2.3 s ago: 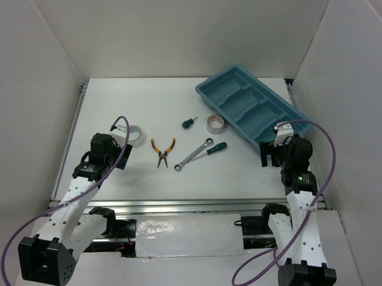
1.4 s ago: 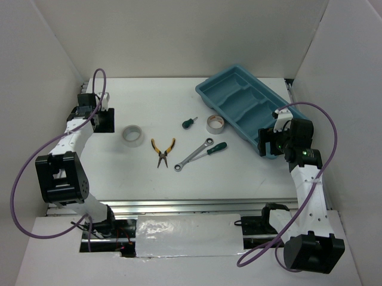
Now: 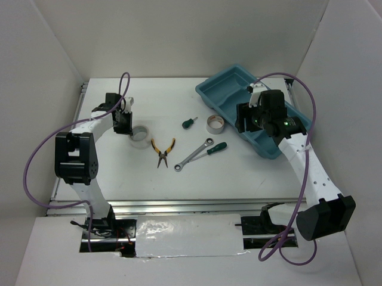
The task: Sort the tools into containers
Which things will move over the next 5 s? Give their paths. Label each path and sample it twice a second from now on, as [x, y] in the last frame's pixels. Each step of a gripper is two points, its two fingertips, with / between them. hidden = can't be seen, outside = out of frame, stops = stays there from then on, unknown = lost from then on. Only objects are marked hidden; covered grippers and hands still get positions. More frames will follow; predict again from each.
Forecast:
grey tape roll: [140, 136] [160, 114] [160, 114] [160, 115] [161, 115] [163, 118] [183, 106] [236, 69] hidden hidden [235, 81]
robot's left gripper: [130, 133]/[132, 133] [152, 106]/[155, 106] [146, 113]/[149, 113] [148, 113]/[150, 113] [149, 115]/[152, 114] [145, 114]/[159, 114] [135, 109]/[154, 108] [111, 119]/[129, 115] [113, 122]/[131, 118] [112, 123]/[130, 119] [158, 118]/[166, 119]
robot's right gripper: [235, 124]/[249, 121] [198, 100]/[212, 99] [175, 107]/[189, 105] [169, 106]/[183, 104] [167, 112]/[175, 110] [171, 113]/[174, 112] [181, 111]/[183, 110] [248, 68]/[251, 68] [240, 74]/[242, 73] [237, 73]/[253, 69] [247, 52]/[265, 52]

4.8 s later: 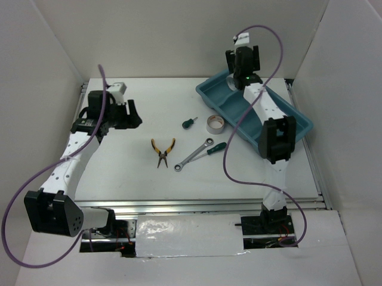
tape roll with brown core: [215, 125] [215, 125] [215, 125] [208, 122] [191, 118] [188, 118] [191, 121] [194, 120] [211, 96] [226, 74] hidden
robot's left gripper: [129, 120]/[142, 120] [179, 115]/[190, 115] [205, 122]/[215, 122] [204, 123]/[205, 123] [180, 104]/[181, 104] [178, 115]/[179, 115] [182, 116]/[183, 116] [184, 115]/[187, 116] [157, 98]/[175, 98] [138, 108]/[156, 106] [134, 109]/[151, 105]
robot's right gripper: [237, 62]/[254, 60] [260, 91]/[277, 93] [261, 116]/[277, 119] [249, 121]/[263, 123] [214, 123]/[227, 125] [197, 121]/[206, 124] [195, 120]/[207, 123] [196, 121]/[201, 124] [208, 98]/[214, 100] [223, 78]/[231, 72] [227, 80]/[234, 74]

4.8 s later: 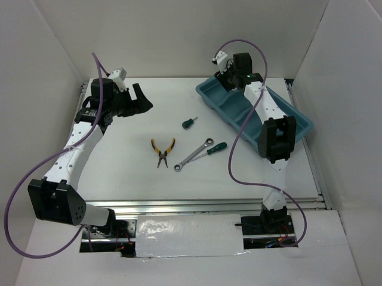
long green screwdriver: [208, 153] [208, 153] [208, 153] [208, 153] [208, 153] [208, 153] [206, 154] [205, 153] [205, 141] [206, 156] [208, 152]
robot's left gripper: [135, 108]/[152, 105] [135, 109]/[151, 104] [135, 111]/[151, 107] [134, 112]/[150, 107] [161, 121]/[174, 126] [199, 148]/[203, 155] [204, 152]/[207, 156] [201, 158]/[201, 159] [205, 147]/[205, 147] [208, 157]/[208, 157] [206, 157]/[208, 159]
robot's right gripper: [223, 85]/[230, 78] [228, 81]/[235, 74] [225, 86]/[231, 79] [221, 91]/[231, 81] [225, 76]/[240, 68] [256, 116]/[270, 111] [260, 131]/[274, 127] [255, 133]/[268, 127] [231, 150]/[234, 133] [219, 158]/[215, 144] [217, 152]/[215, 146]

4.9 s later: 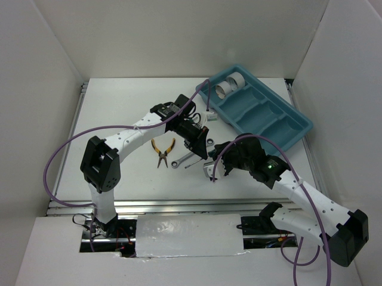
long green screwdriver: [206, 156] [217, 137] [227, 119] [236, 89] [240, 95] [242, 100] [242, 102] [241, 106] stops
stubby green screwdriver: hidden hidden [189, 123] [189, 123] [189, 123] [189, 123] [189, 123] [189, 123] [189, 123] [189, 123] [191, 114]
robot's left gripper: [207, 158]/[207, 158] [203, 151]/[209, 159] [135, 114]/[146, 109] [145, 120]/[155, 116] [145, 122]/[155, 117] [144, 123]/[154, 119] [145, 124]/[155, 119] [164, 101]/[176, 104] [180, 122]/[191, 129] [181, 122]/[190, 129] [184, 127]/[189, 129]
robot's right gripper: [217, 152]/[215, 147] [220, 152]/[218, 147] [229, 145]/[232, 139] [233, 99]/[238, 101] [239, 101]/[242, 105] [235, 99]/[238, 103] [234, 96]/[239, 104] [235, 81]/[244, 87] [251, 112]/[267, 118] [248, 121]/[262, 128] [246, 112]/[258, 121]

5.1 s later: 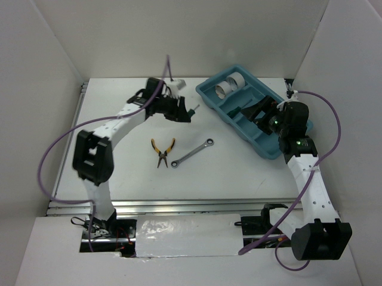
stubby green screwdriver: [192, 112] [182, 90] [184, 91] [185, 90] [193, 90] [238, 97] [239, 103] [243, 104] stops
robot's left gripper: [185, 119]/[190, 120] [182, 100]/[182, 98] [185, 101]/[185, 100] [186, 102]/[185, 100] [175, 99]/[178, 95] [154, 112]/[163, 107] [153, 116]/[163, 111] [145, 118]/[159, 116] [141, 133]/[155, 134] [142, 142]/[154, 141] [152, 145]/[160, 144]
robot's right gripper: [242, 110]/[253, 119] [205, 90]/[214, 95] [181, 91]/[190, 95] [181, 91]/[184, 93] [196, 82]/[200, 84] [237, 95]/[241, 99] [238, 100]/[242, 103] [235, 94]/[242, 100] [237, 102]/[248, 99] [199, 144]/[204, 134] [207, 137]/[215, 126]

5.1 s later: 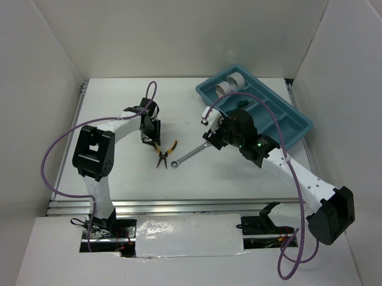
yellow-handled pliers: [164, 153] [166, 151] [166, 143] [167, 135] [176, 143] [180, 145] [180, 140] [184, 134] [219, 107] [253, 101] [259, 116]
robot's left gripper: [154, 145]/[160, 145] [154, 150]/[161, 149] [163, 142]/[163, 142] [166, 124]/[166, 124] [171, 128]/[171, 128] [180, 135]/[180, 135] [179, 131]/[179, 131] [171, 118]/[184, 144] [159, 114]/[175, 138] [152, 114]/[169, 133] [153, 116]/[170, 134]
robot's right gripper: [208, 138]/[216, 125] [211, 145]/[217, 130] [205, 139]/[214, 126] [201, 134]/[205, 128] [197, 149]/[194, 147] [186, 147]/[184, 150] [183, 154]/[182, 155] [184, 151]/[184, 151] [221, 107]/[222, 108] [259, 113]/[260, 114] [269, 125]/[271, 125]

